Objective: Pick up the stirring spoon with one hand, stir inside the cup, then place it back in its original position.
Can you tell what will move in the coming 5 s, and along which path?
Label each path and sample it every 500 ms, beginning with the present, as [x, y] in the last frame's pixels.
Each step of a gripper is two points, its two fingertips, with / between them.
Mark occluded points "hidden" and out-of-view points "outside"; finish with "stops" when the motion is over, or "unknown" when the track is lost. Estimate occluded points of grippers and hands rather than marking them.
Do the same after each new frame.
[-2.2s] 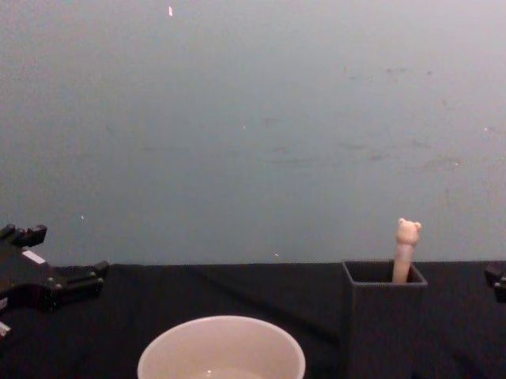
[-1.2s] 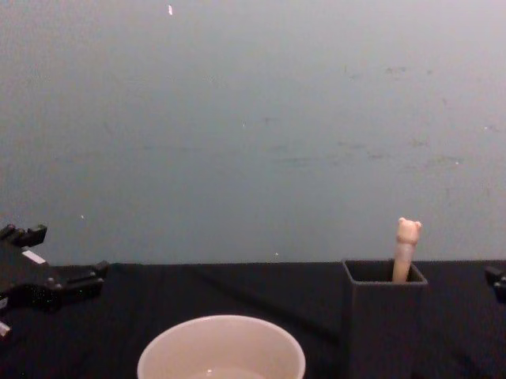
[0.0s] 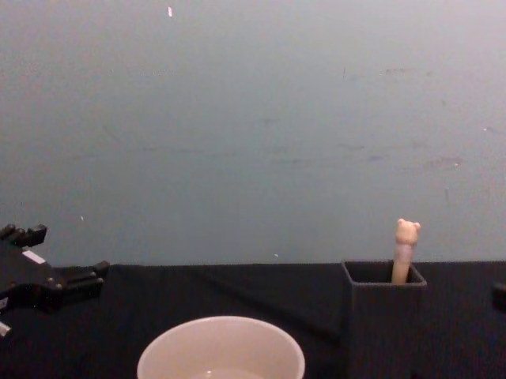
metal spoon with bear-shaped handle: [397, 294] [397, 294] [397, 294] [397, 294] [397, 294] [398, 293] [401, 292] [402, 279] [402, 245] [398, 201] [360, 171]
robot's right gripper: [499, 294]/outside [435, 266]/[481, 237] [395, 250]/[440, 228] [385, 249]/[430, 230] [386, 250]/[431, 231] [393, 245]/[421, 234] [405, 242]/[415, 237] [405, 242]/[415, 238] [409, 215]/[418, 213] [420, 128]/[430, 129] [385, 79]/[394, 81]

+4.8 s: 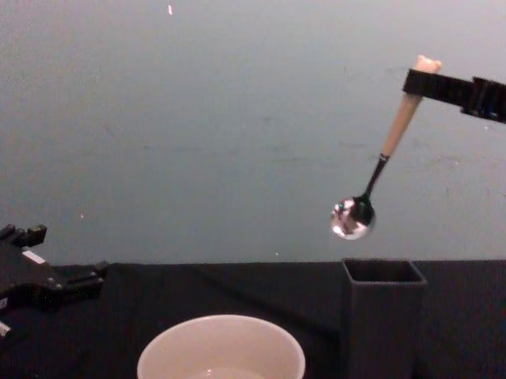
metal spoon with bear-shaped handle: [387, 151] [318, 200] [272, 266] [229, 316] [219, 319] [233, 298] [261, 323] [237, 337] [211, 322] [237, 310] [244, 331]
robot's right gripper: [410, 81]/[419, 82] [335, 119]/[344, 119] [276, 194]/[286, 188] [228, 253]/[238, 242] [187, 260]/[198, 250] [225, 236]/[236, 228] [268, 259]/[277, 250] [221, 277]/[232, 268] [201, 261]/[213, 253] [247, 244]/[258, 237] [252, 262]/[262, 253]

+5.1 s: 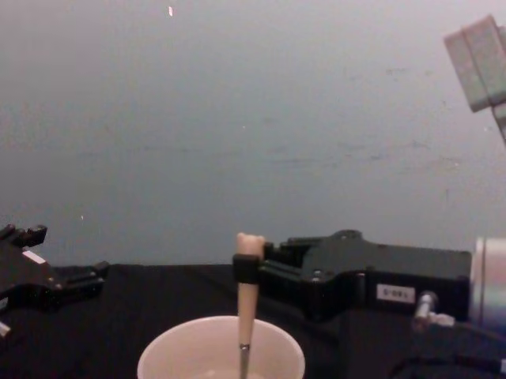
metal spoon with bear-shaped handle: [245, 335] [205, 317] [250, 291] [257, 315] [223, 328] [215, 308] [252, 311] [261, 283] [305, 205] [371, 158] [404, 180]
robot's right gripper: [241, 265]/[251, 256] [197, 248]/[209, 241] [247, 226]/[258, 220] [265, 260]/[276, 253] [211, 264]/[224, 256] [211, 239]/[223, 232] [253, 245]/[264, 239] [258, 219]/[269, 215] [319, 127]/[330, 128] [402, 78]/[412, 82] [435, 106]/[444, 109]

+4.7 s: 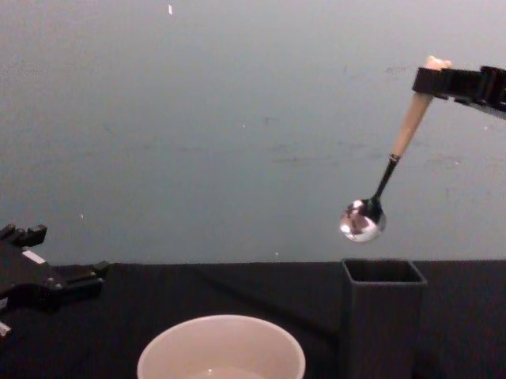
metal spoon with bear-shaped handle: [397, 152] [409, 198] [395, 256] [392, 280] [389, 298] stops
robot's right gripper: [424, 83]/[434, 87] [429, 129]/[439, 131] [407, 194]/[417, 194] [397, 232]/[407, 230] [395, 247]/[404, 245] [395, 250]/[405, 248] [396, 249]/[406, 247] [384, 251]/[411, 244] [376, 253]/[421, 243] [385, 187]/[435, 182] [451, 187]/outside

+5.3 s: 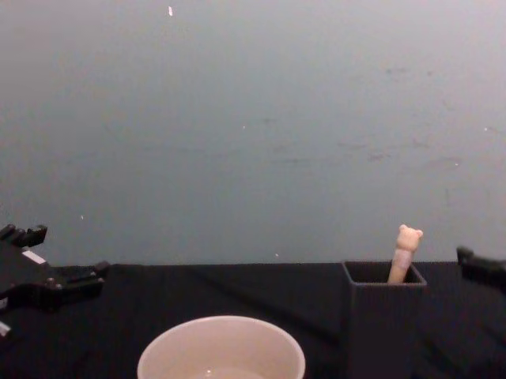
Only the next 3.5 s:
robot's right gripper: [465, 259]/outside [466, 281]/outside stops

